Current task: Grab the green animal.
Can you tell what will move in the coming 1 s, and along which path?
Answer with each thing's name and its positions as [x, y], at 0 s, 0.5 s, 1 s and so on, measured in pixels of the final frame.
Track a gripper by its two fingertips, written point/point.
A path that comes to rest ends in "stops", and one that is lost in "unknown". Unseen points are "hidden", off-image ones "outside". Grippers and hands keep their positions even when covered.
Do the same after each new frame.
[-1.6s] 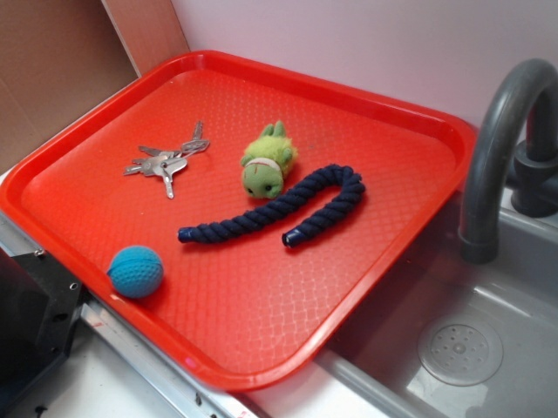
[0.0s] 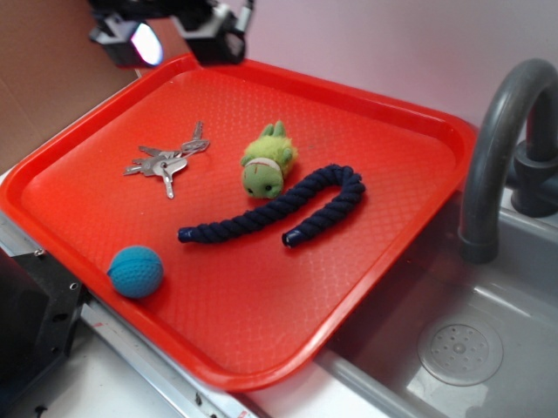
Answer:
robot's right gripper: [163, 71]/[229, 68] [231, 133]/[293, 137] [244, 169]/[303, 179]

